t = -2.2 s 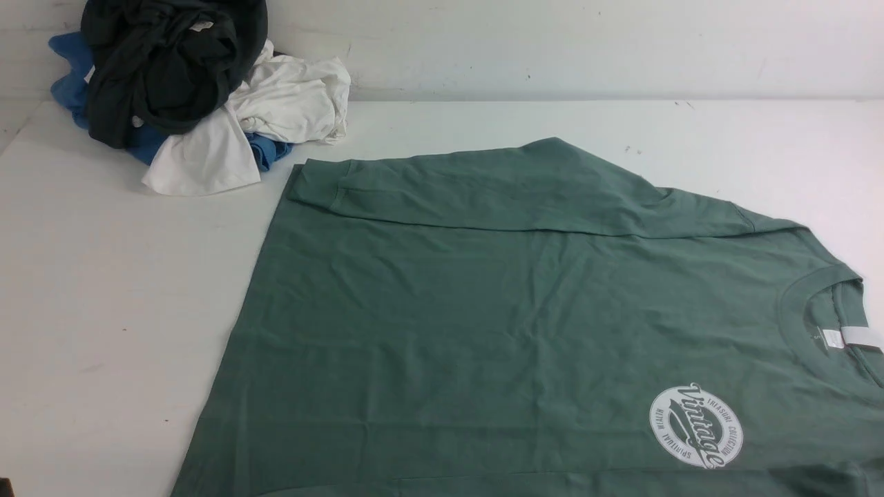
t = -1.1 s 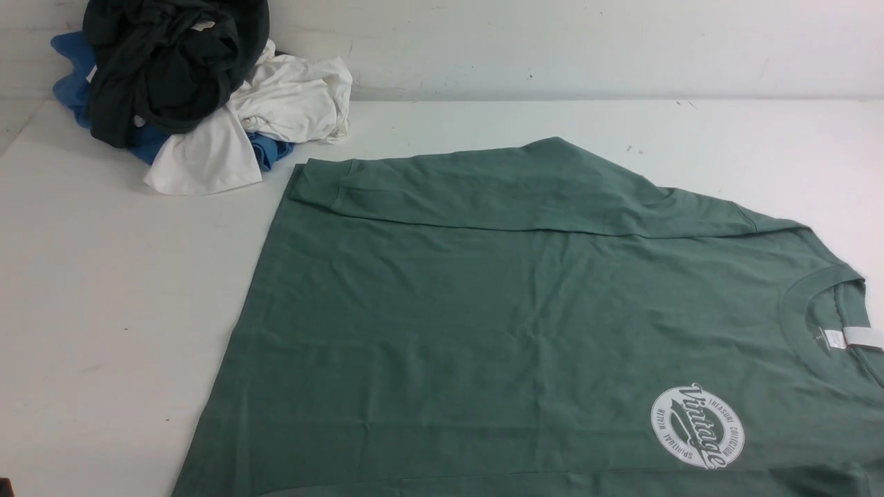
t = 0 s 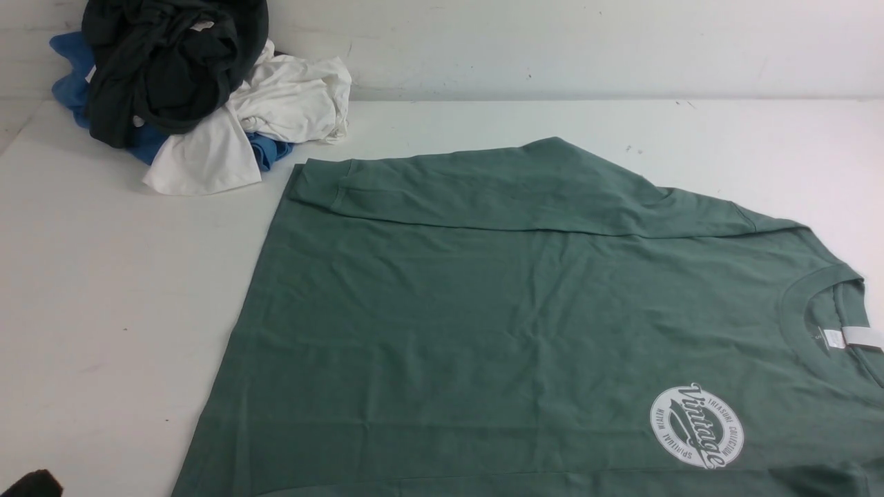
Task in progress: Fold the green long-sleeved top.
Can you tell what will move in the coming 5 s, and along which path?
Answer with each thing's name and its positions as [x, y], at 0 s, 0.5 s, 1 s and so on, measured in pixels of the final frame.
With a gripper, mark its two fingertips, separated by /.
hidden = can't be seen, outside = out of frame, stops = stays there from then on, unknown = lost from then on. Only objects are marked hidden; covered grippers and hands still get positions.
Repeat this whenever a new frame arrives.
robot's left gripper: [43, 488]/[44, 488] [78, 447]/[78, 447] [84, 383]/[84, 383] [127, 467]/[136, 475] [169, 491]/outside outside outside [232, 309]/[234, 310] [296, 176]/[298, 177] [283, 210]/[284, 211] [284, 212]/[286, 212]
robot's right gripper: outside outside outside [780, 400]/[780, 400] [762, 417]/[762, 417] [760, 408]/[760, 408] [760, 408]/[760, 408] [767, 394]/[767, 394] [755, 405]/[755, 405] [780, 393]/[783, 391] [772, 442]/[818, 433]

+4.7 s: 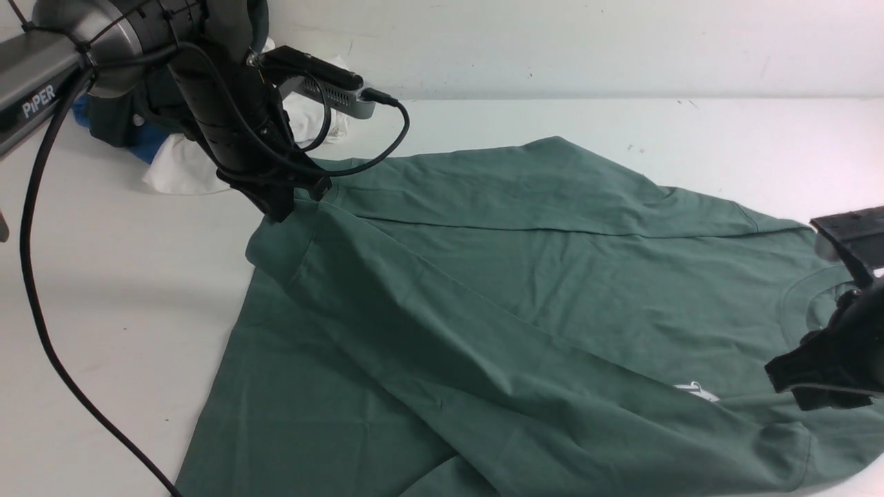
green long-sleeved top: [525, 344] [525, 344] [523, 341] [517, 333] [507, 321] [509, 322] [514, 329] stops
robot's left gripper: [284, 211]/[286, 212] [285, 212]/[286, 213] [284, 210]/[286, 211] [282, 184]/[284, 185] [276, 152]/[278, 153] [248, 168]/[250, 169] [270, 201]/[274, 202] [262, 179]/[302, 195] [298, 201]/[320, 208] [303, 173]/[345, 178] [307, 175]/[347, 180]
robot's right gripper: [800, 399]/[822, 394] [772, 457]/[819, 449] [815, 446]/[820, 445] [833, 396]/[838, 395] [810, 319]/[814, 319] [781, 311]/[786, 310] [771, 325]/[781, 323] [766, 334]/[796, 329] [751, 313]/[780, 309] [734, 315]/[762, 311] [734, 315]/[761, 311]

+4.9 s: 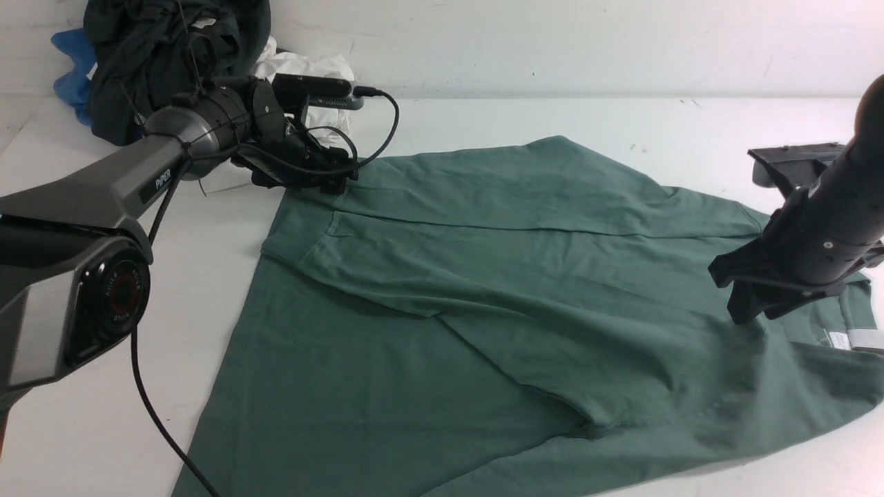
green long-sleeved top: [514, 329] [514, 329] [514, 329] [514, 334] [513, 340] [511, 345] [511, 345] [511, 345] [504, 348] [492, 353] [485, 357]
robot's left gripper: [308, 180]/[348, 184] [314, 179]/[333, 181] [320, 166]/[320, 166] [306, 96]/[306, 96] [261, 278]/[261, 278] [225, 316]/[243, 322] [244, 380]/[269, 426] outside outside outside outside
robot's right gripper: [734, 315]/[761, 311] [733, 315]/[761, 311] [733, 315]/[761, 311] [731, 307]/[759, 303] [760, 271]/[789, 265] [777, 252]/[809, 245] [723, 339]/[750, 315] [744, 390]/[770, 364] [743, 391]/[769, 364] [775, 478]/[801, 416] outside/[752, 438]

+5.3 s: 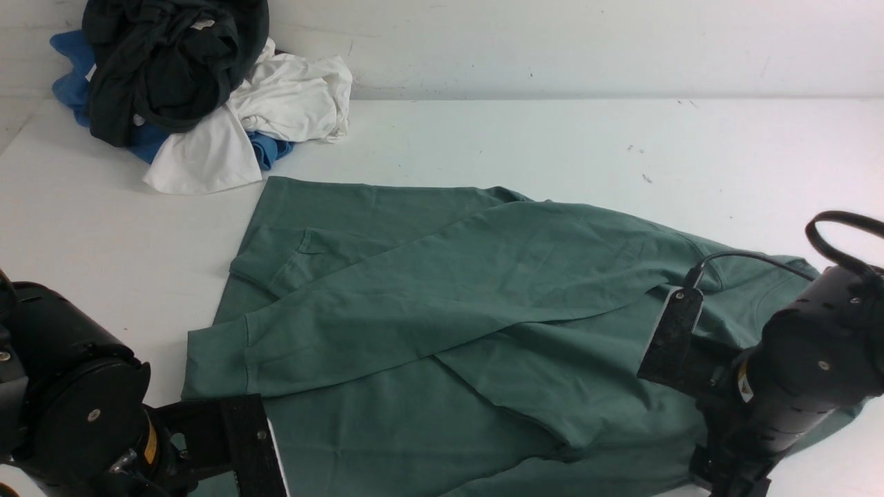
green long-sleeved top: [485, 358] [486, 347] [495, 327] [498, 319] [499, 318] [499, 318] [499, 317] [499, 315] [499, 314] [512, 292] [513, 275]
robot's left gripper: outside outside [87, 275]/[89, 278] [210, 258]/[212, 260] [231, 325]/[252, 351] [248, 371]/[258, 385] [246, 350]/[247, 351] [254, 370]/[265, 384] [245, 343]/[246, 344] [222, 134]/[224, 136] [259, 129]/[260, 131]
robot's right gripper: [710, 483]/[727, 429] [736, 462]/[737, 459] [776, 307]/[778, 304] [706, 229]/[708, 227] [689, 230]/[690, 229] [690, 230]/[691, 229] [690, 230]/[691, 229] [689, 230]/[690, 229] [701, 230]/[702, 228] [750, 194]/[751, 192] [725, 189]/[726, 187]

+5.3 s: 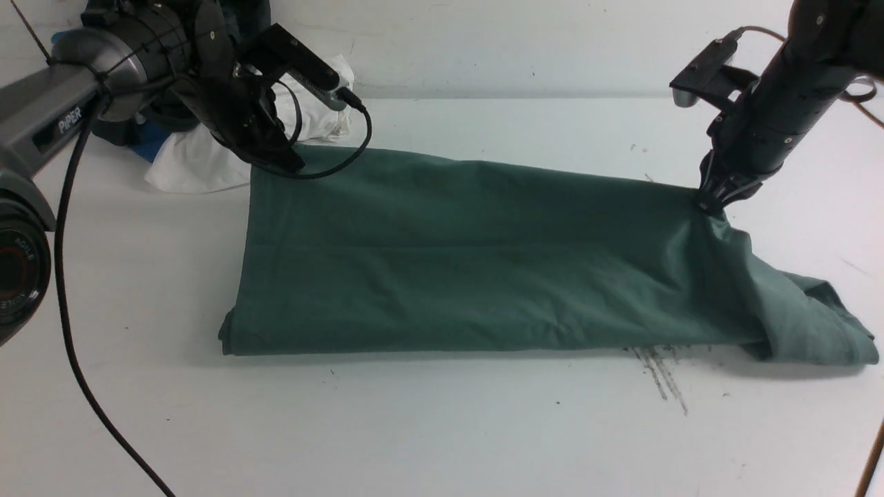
green long-sleeved top: [514, 264] [523, 269] [530, 276] [530, 276] [530, 276] [531, 278] [534, 276] [529, 279] [525, 282] stops
robot's left gripper: [275, 153]/[277, 155] [279, 176]/[289, 183] [315, 220]/[334, 231] [337, 264]/[337, 264] [336, 269]/[336, 269] [337, 296]/[337, 296] [333, 297]/[333, 297] [313, 304]/[313, 304] stops
robot's right gripper: [701, 208]/[702, 206] [692, 212]/[694, 210] [728, 191]/[763, 172] [809, 340]/[859, 327] [854, 355]/outside [824, 362]/[844, 361] [881, 301]/outside [865, 322]/[869, 322] [861, 299]/outside [687, 258]/[702, 257] [709, 266]/[718, 267]

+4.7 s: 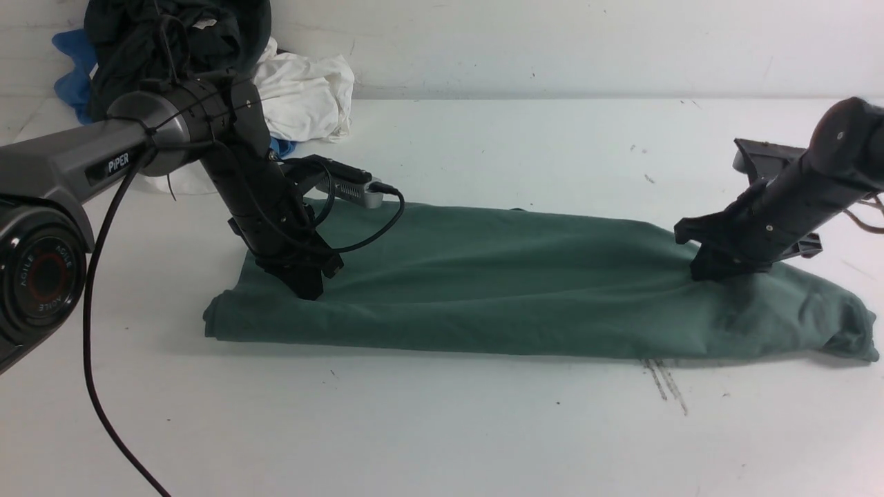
green long-sleeved top: [522, 284] [522, 284] [522, 284] [519, 283] [580, 285] [585, 288] [560, 291] [536, 294] stops
robot's left gripper: [311, 309]/[311, 309] [311, 308]/[311, 308] [313, 308]/[313, 308] [314, 309]/[314, 309] [316, 296]/[316, 296] [308, 175]/[308, 175] [304, 206]/[304, 206] [305, 210]/[305, 210] [375, 197]/[375, 197] [463, 292]/[463, 292] [413, 381]/[413, 381]
robot's right gripper: [698, 280]/[709, 281] [763, 209]/[773, 209] [873, 325]/outside [810, 338]/[864, 352] outside outside [541, 110]/[547, 108] [410, 208]/[440, 203] [600, 162]/[612, 157] [626, 315]/[626, 315] [621, 300]/[621, 300]

